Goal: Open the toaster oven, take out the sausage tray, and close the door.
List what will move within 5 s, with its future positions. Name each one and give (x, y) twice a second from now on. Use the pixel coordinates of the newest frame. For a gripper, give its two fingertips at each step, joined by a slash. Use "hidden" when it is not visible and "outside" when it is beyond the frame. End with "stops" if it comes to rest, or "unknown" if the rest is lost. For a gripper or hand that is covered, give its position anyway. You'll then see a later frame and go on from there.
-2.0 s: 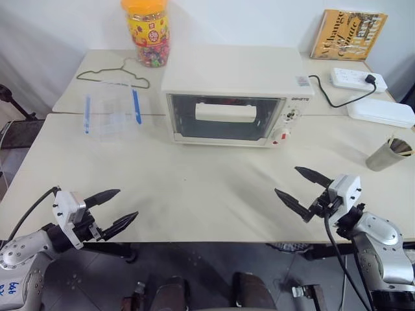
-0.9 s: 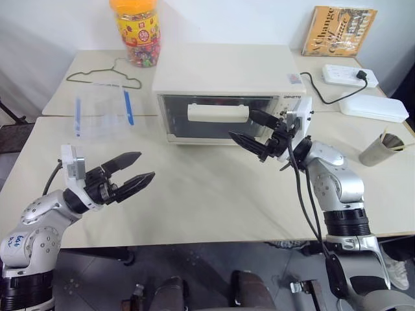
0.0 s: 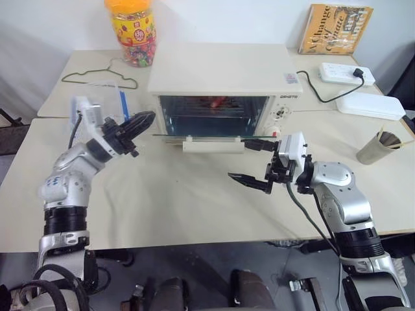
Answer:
glass oven door with white handle: (213, 139) (223, 150) (223, 168) (222, 172) (216, 173) (212, 173) (208, 170) (204, 168) (211, 168) stops
metal baking tray: (213, 100) (219, 102) (221, 103) (220, 103) (211, 103) (208, 103) (205, 104) (204, 121) (211, 133) (217, 143) (218, 147)
red sausage: (219, 99) (225, 100) (227, 102) (225, 102) (216, 102) (214, 102) (215, 102) (216, 116) (227, 129) (231, 136) (231, 140)
red sausage: (204, 97) (211, 98) (212, 99) (211, 99) (202, 99) (199, 99) (196, 98) (193, 111) (202, 122) (205, 130) (204, 135)
red sausage: hidden hidden hidden hidden hidden hidden hidden (199, 104) (210, 116) (212, 123) (211, 127)
left gripper: (154, 111)/(156, 114) (178, 134)/(180, 137) (185, 161)/(187, 163) (178, 164)/(183, 169) (146, 149)/(164, 169) (151, 136)/(169, 156) (164, 108)/(178, 126) (165, 108)/(178, 123) (163, 111)/(177, 126) (162, 119)/(175, 129) (169, 140)/(173, 143)
right gripper: (241, 143)/(228, 174) (251, 156)/(235, 185) (291, 151)/(271, 179) (245, 122)/(228, 149) (222, 112)/(217, 120) (216, 114)/(216, 118) (215, 117)/(215, 119) (213, 135)/(213, 138) (224, 149)/(224, 152) (229, 158)/(230, 161) (230, 162)/(232, 166)

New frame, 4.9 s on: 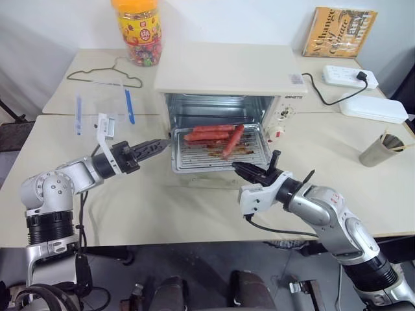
glass oven door with white handle: (214, 167) (214, 167) (214, 167) (214, 167) (214, 167) (214, 167) (216, 148) (224, 119) (227, 120) (233, 120) (232, 120)
metal baking tray: (220, 148) (209, 144) (208, 144) (169, 156) (129, 167) (93, 174) (91, 169) (130, 180) (198, 181) (234, 184) (237, 187)
red sausage: (233, 141) (222, 135) (221, 135) (180, 142) (139, 150) (101, 155) (99, 149) (142, 162) (218, 178) (258, 192) (260, 191)
red sausage: (206, 136) (194, 132) (193, 133) (152, 148) (112, 163) (75, 174) (74, 169) (111, 173) (181, 169) (220, 171) (227, 174)
red sausage: (214, 128) (200, 122) (199, 123) (155, 137) (112, 152) (72, 163) (70, 158) (112, 161) (185, 159) (225, 163) (231, 168)
left gripper: (165, 139)/(171, 142) (185, 145)/(184, 148) (180, 148)/(179, 151) (144, 166)/(145, 168) (109, 183)/(111, 185) (77, 196)/(80, 198) (75, 190)/(78, 193) (106, 194)/(108, 196) (168, 185)/(168, 188) (207, 181)/(206, 184) (219, 180)/(216, 184)
right gripper: (232, 163)/(233, 167) (223, 159)/(225, 163) (222, 161)/(224, 165) (237, 168)/(238, 171) (252, 175)/(252, 178) (263, 182)/(263, 184) (264, 149)/(263, 153) (284, 136)/(278, 149) (312, 169)/(298, 201) (324, 181)/(308, 213) (327, 185)/(310, 217)

